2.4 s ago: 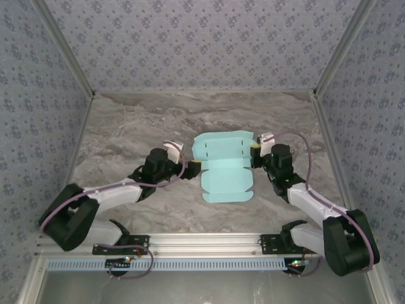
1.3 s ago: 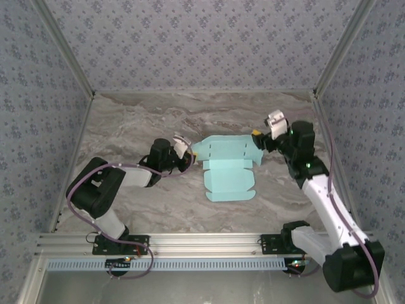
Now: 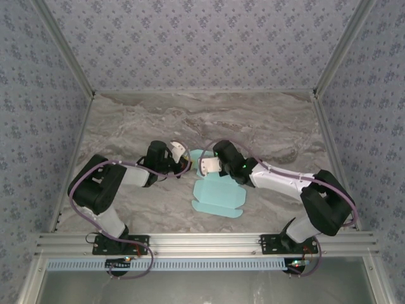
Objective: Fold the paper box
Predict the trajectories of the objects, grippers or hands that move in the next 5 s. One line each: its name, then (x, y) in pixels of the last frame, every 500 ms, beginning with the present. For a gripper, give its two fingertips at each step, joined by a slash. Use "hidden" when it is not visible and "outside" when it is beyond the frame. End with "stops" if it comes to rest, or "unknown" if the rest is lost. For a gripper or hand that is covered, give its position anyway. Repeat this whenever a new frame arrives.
robot's left gripper: (193, 161)/(193, 161) (193, 160)/(193, 160) (182, 154)/(189, 159) (164, 149)/(173, 152) (177, 156)/(184, 159) (186, 160)/(192, 165) (189, 164)/(194, 171) (194, 164)/(198, 170) (192, 161)/(196, 166) (196, 163)/(200, 168) (196, 162)/(201, 167)
robot's right gripper: (218, 158)/(218, 152) (223, 157)/(223, 154) (222, 156)/(222, 156) (215, 157)/(215, 156) (210, 155)/(210, 155) (212, 157)/(211, 156) stops

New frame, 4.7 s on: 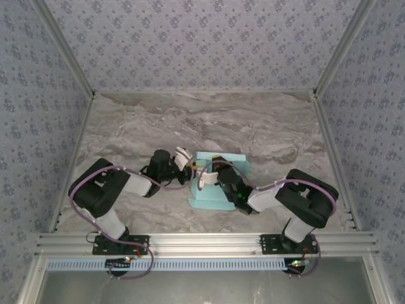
mint green paper box: (219, 180) (216, 181) (205, 182) (199, 184) (197, 187) (197, 186) (200, 183) (201, 181) (199, 181) stops
robot's left gripper: (196, 164)/(200, 168) (195, 161)/(199, 165) (200, 159)/(200, 160) (200, 162)/(201, 162) (200, 162)/(201, 164) (200, 162)/(200, 163) (201, 159)/(203, 163) (199, 157)/(203, 162) (199, 154)/(202, 158) (201, 160)/(202, 161) (203, 158)/(204, 160)
robot's right gripper: (214, 157)/(214, 157) (212, 159)/(212, 159) (214, 168)/(216, 156) (226, 151)/(236, 141) (210, 160)/(217, 161) (205, 162)/(212, 164) (207, 157)/(216, 160) (206, 161)/(214, 163) (204, 162)/(212, 163) (204, 164)/(210, 167) (204, 163)/(211, 167)

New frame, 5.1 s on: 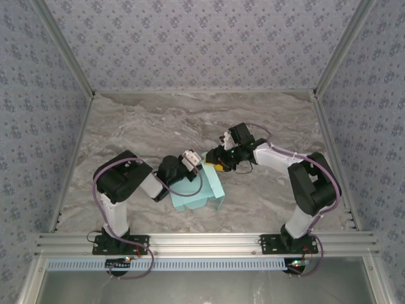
mint green paper box: (196, 182) (197, 182) (197, 180) (195, 179) (195, 179) (194, 178) (193, 178) (193, 176) (190, 175) stops
robot's left gripper: (203, 158)/(204, 160) (202, 160)/(203, 160) (190, 153)/(191, 153) (191, 157)/(192, 158) (191, 156)/(192, 156) (193, 156)/(193, 157) (192, 156)/(193, 156) (189, 153)/(190, 153) (189, 153)/(189, 154) (183, 153)/(184, 154) (183, 155)/(184, 156)
robot's right gripper: (205, 163)/(211, 167) (212, 158)/(222, 157) (231, 166)/(241, 162) (226, 171)/(236, 166) (223, 180)/(233, 175) (225, 176)/(237, 171) (214, 173)/(224, 167) (232, 168)/(241, 158) (215, 174)/(219, 166) (209, 169)/(216, 161) (212, 174)/(219, 164)

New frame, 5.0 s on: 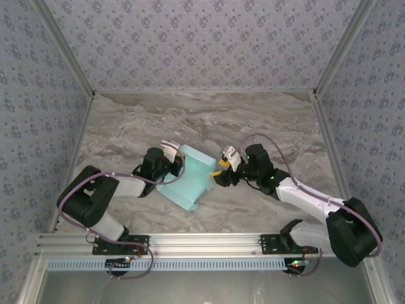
mint green paper box: (187, 176) (186, 174) (188, 173) (190, 170) (191, 168) (193, 167) (198, 167) (203, 167) (205, 176) (204, 181) (204, 179)
robot's left gripper: (183, 155)/(184, 156) (180, 152)/(181, 153) (182, 153)/(182, 153) (185, 155)/(185, 155) (185, 151)/(185, 151) (183, 151)/(184, 151) (180, 153)/(183, 153) (172, 151)/(183, 152) (159, 153)/(175, 153) (169, 162)/(185, 164) (170, 159)/(185, 161)
robot's right gripper: (212, 174)/(219, 164) (213, 177)/(221, 164) (209, 174)/(220, 159) (211, 167)/(219, 158) (213, 159)/(221, 153) (208, 158)/(218, 150) (210, 147)/(216, 144) (217, 144)/(221, 142) (205, 160)/(210, 153) (209, 168)/(218, 158) (211, 168)/(220, 157)

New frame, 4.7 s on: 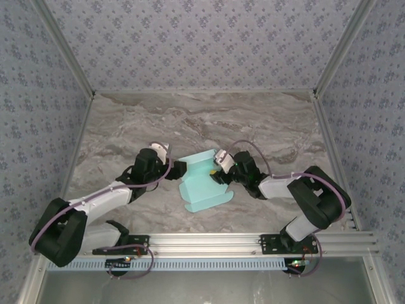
mint green paper box: (204, 180) (203, 179) (203, 179) (203, 176) (204, 173) stops
robot's left gripper: (169, 161)/(185, 164) (170, 159)/(185, 161) (170, 159)/(185, 161) (170, 159)/(184, 161) (173, 160)/(185, 161) (167, 158)/(183, 160) (173, 137)/(188, 141) (182, 143)/(195, 147) (188, 144)/(197, 147) (190, 146)/(199, 149) (192, 146)/(199, 148)
robot's right gripper: (211, 171)/(220, 160) (213, 168)/(222, 156) (222, 166)/(231, 156) (213, 162)/(219, 155) (210, 156)/(215, 151) (211, 156)/(218, 149) (219, 146)/(227, 138) (218, 147)/(221, 135) (208, 153)/(208, 144) (204, 154)/(206, 144) (215, 157)/(217, 143)

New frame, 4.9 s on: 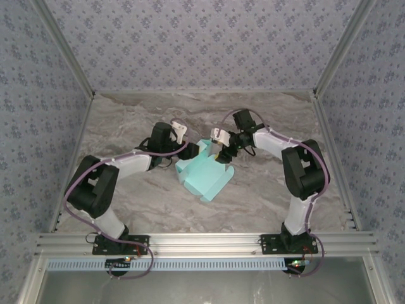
mint green paper box: (203, 171) (204, 171) (206, 171) (208, 166) (199, 175) (198, 179) (200, 180) (200, 180) (202, 179) stops
robot's left gripper: (191, 146)/(199, 148) (193, 145)/(200, 148) (193, 145)/(200, 148) (192, 144)/(198, 145) (195, 148)/(200, 150) (197, 151)/(201, 152) (199, 152)/(202, 153) (202, 151)/(205, 153) (203, 151)/(206, 152) (203, 151)/(206, 152) (200, 149)/(204, 150)
robot's right gripper: (215, 158)/(217, 144) (209, 153)/(210, 143) (205, 149)/(206, 145) (202, 148)/(206, 142) (205, 157)/(208, 154) (204, 166)/(209, 160) (204, 160)/(210, 154) (206, 155)/(208, 154) (209, 157)/(216, 153) (209, 159)/(217, 153) (208, 151)/(214, 148)

